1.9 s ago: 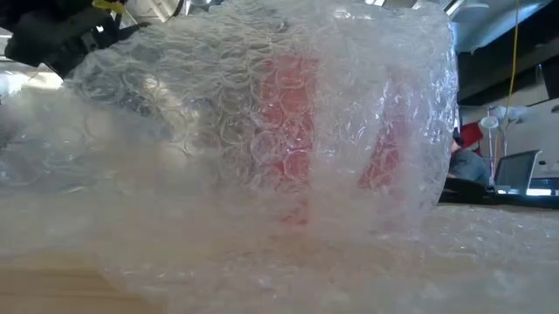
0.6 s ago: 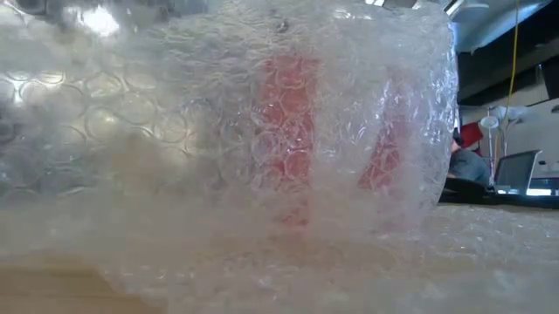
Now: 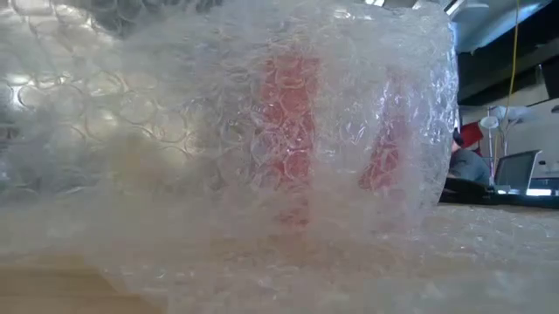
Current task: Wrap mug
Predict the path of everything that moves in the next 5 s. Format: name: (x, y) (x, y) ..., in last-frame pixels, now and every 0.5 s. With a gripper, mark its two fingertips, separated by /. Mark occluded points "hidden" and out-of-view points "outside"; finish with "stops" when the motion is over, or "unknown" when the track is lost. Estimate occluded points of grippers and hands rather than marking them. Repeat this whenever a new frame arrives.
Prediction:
red mug: (335, 144) (335, 144) (335, 144) (339, 144) (346, 145) (352, 141) (407, 134) (422, 134) (428, 134) (435, 122) (441, 120)
bubble wrap sheet: (262, 152) (262, 152) (262, 152) (265, 152) (269, 153) (285, 156) (375, 171) (389, 172) (385, 169) (387, 166) (390, 165)
left gripper: (227, 100)/(240, 92) (231, 109)/(245, 100) (231, 109)/(245, 100) (230, 116)/(243, 107) (237, 126)/(250, 118) (250, 131)/(263, 123) (300, 156)/(312, 148) (284, 146)/(296, 136) (256, 129)/(268, 119) (247, 122)/(257, 113) (245, 121)/(253, 113)
right gripper: outside outside outside (366, 67)/(392, 67) (378, 73)/(404, 73) (376, 70)/(403, 70) (401, 74)/(431, 70) (406, 76)/(437, 72) (407, 78)/(437, 73) (409, 73)/(440, 65) (410, 73)/(442, 65)

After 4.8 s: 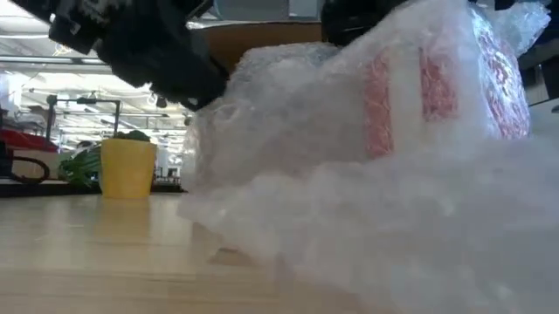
red mug: (439, 115) (442, 127) (445, 140) (448, 140) (448, 140) (448, 139) (446, 138) (444, 137) (443, 135) stops
left gripper: (241, 118)/(250, 109) (251, 127)/(258, 119) (260, 136)/(266, 129) (255, 141)/(262, 133) (248, 146)/(256, 138) (245, 147)/(254, 138) (243, 148)/(252, 139) (234, 157)/(249, 143) (220, 175)/(243, 153) (205, 193)/(238, 162) (190, 194)/(231, 160)
right gripper: (411, 70)/(441, 61) (408, 78)/(443, 72) (406, 87)/(445, 83) (417, 80)/(452, 76) (426, 78)/(458, 74) (420, 81)/(454, 77) (417, 81)/(452, 77) (419, 78)/(454, 74) (417, 76)/(452, 72) (416, 75)/(450, 70) (415, 72)/(450, 67)

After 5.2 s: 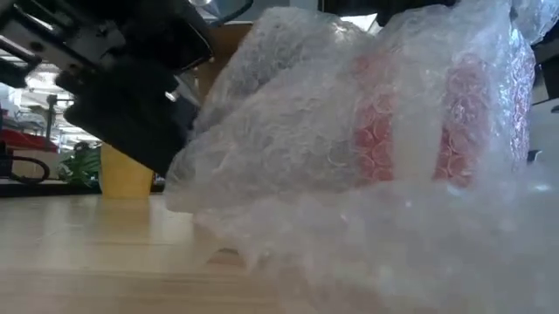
red mug: (440, 131) (440, 131) (439, 131) (436, 131) (423, 132) (410, 132) stops
bubble wrap sheet: (383, 159) (383, 159) (383, 159) (383, 157) (377, 157) (368, 156) (367, 155) (369, 155) (367, 155) (370, 160) (371, 161)
left gripper: (183, 190)/(227, 157) (201, 171)/(229, 148) (210, 163)/(224, 152) (284, 65)/(295, 55) (312, 17)/(325, 9) (316, 20)/(329, 11) (319, 26)/(332, 16) (323, 19)/(336, 10) (336, 39)/(354, 22) (336, 52)/(363, 31) (326, 67)/(359, 48)
right gripper: (415, 70)/(450, 65) (415, 70)/(450, 65) (415, 70)/(450, 65) (413, 69)/(448, 65) (405, 67)/(438, 63) (397, 65)/(427, 61) stops

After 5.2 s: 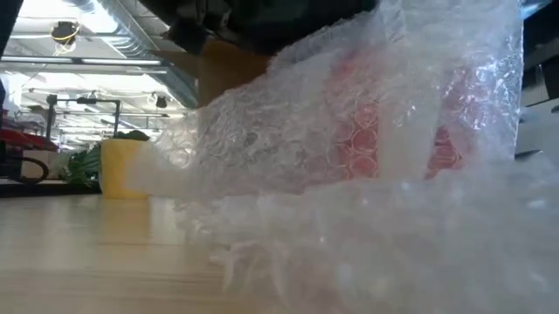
red mug: (411, 129) (415, 128) (419, 128) (423, 127) (422, 127) (422, 127) (423, 127) (424, 127) (426, 126) (424, 126) (412, 127)
left gripper: (319, 74)/(354, 57) (297, 80)/(335, 60) (275, 87)/(316, 63) (249, 87)/(295, 65) (181, 132)/(243, 100) (148, 172)/(197, 181) (151, 177)/(193, 191) (160, 175)/(200, 181) (177, 154)/(205, 153) (198, 122)/(216, 116) (208, 86)/(237, 83)
right gripper: (397, 63)/(428, 58) (401, 64)/(432, 59) (405, 65)/(436, 60) (409, 65)/(439, 61) (409, 65)/(439, 61) (409, 65)/(439, 61) (409, 65)/(440, 61) (410, 65)/(441, 60) (412, 64)/(442, 59) (410, 63)/(441, 58) (400, 64)/(430, 59)

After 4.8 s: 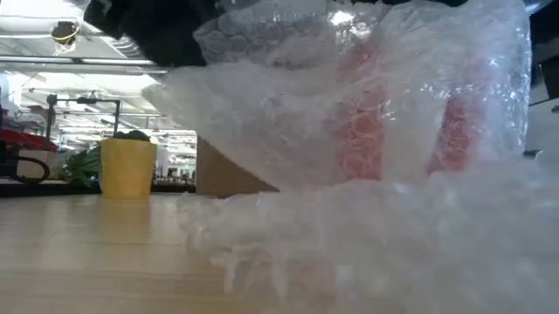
red mug: (414, 126) (408, 129) (406, 129) (406, 129) (406, 129) (407, 129) (407, 128) (409, 126) (400, 106) (383, 104) (366, 102)
bubble wrap sheet: (365, 152) (363, 159) (362, 160) (362, 160) (362, 160) (362, 160) (362, 160) (362, 156) (377, 157) (364, 158) (350, 160)
left gripper: (214, 92)/(233, 83) (199, 77)/(243, 83) (175, 100)/(214, 135) (127, 103)/(188, 157) (127, 131)/(179, 179) (120, 145)/(170, 204) (131, 152)/(176, 202) (183, 140)/(201, 148) (284, 87)/(293, 105) (285, 74)/(287, 94) (287, 61)/(281, 84)
right gripper: (402, 63)/(432, 58) (397, 65)/(427, 61) (396, 65)/(426, 61) (396, 65)/(426, 61) (396, 65)/(426, 61) (396, 65)/(426, 61) (396, 65)/(426, 61) (397, 63)/(428, 58) (391, 44)/(422, 39) (380, 42)/(411, 41) (369, 41)/(400, 42)

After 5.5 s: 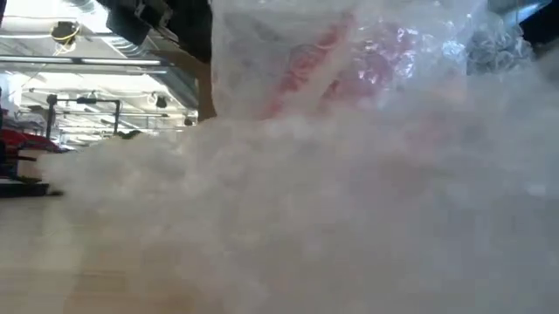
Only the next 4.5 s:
red mug: (349, 100) (339, 110) (330, 120) (369, 128) (378, 119) (378, 112) (379, 120) (379, 128) (378, 134) (373, 137)
bubble wrap sheet: (336, 161) (332, 155) (328, 149) (360, 148) (359, 147) (355, 150) (358, 158) (361, 165) (361, 171) (356, 175)
left gripper: (288, 48)/(275, 74) (264, 58)/(235, 94) (241, 68)/(196, 114) (296, 75)/(230, 182) (298, 34)/(256, 139) (278, 23)/(269, 77) (242, 81)/(243, 107) (207, 138)/(217, 137) (184, 173)/(200, 156) (182, 174)/(198, 157)
right gripper: (358, 39)/(389, 44) (344, 47)/(375, 50) (330, 55)/(361, 56) (359, 64)/(390, 64) (367, 54)/(397, 54) (366, 50)/(396, 49) (363, 66)/(393, 64) (360, 82)/(390, 79) (358, 93)/(389, 88) (358, 95)/(389, 91)

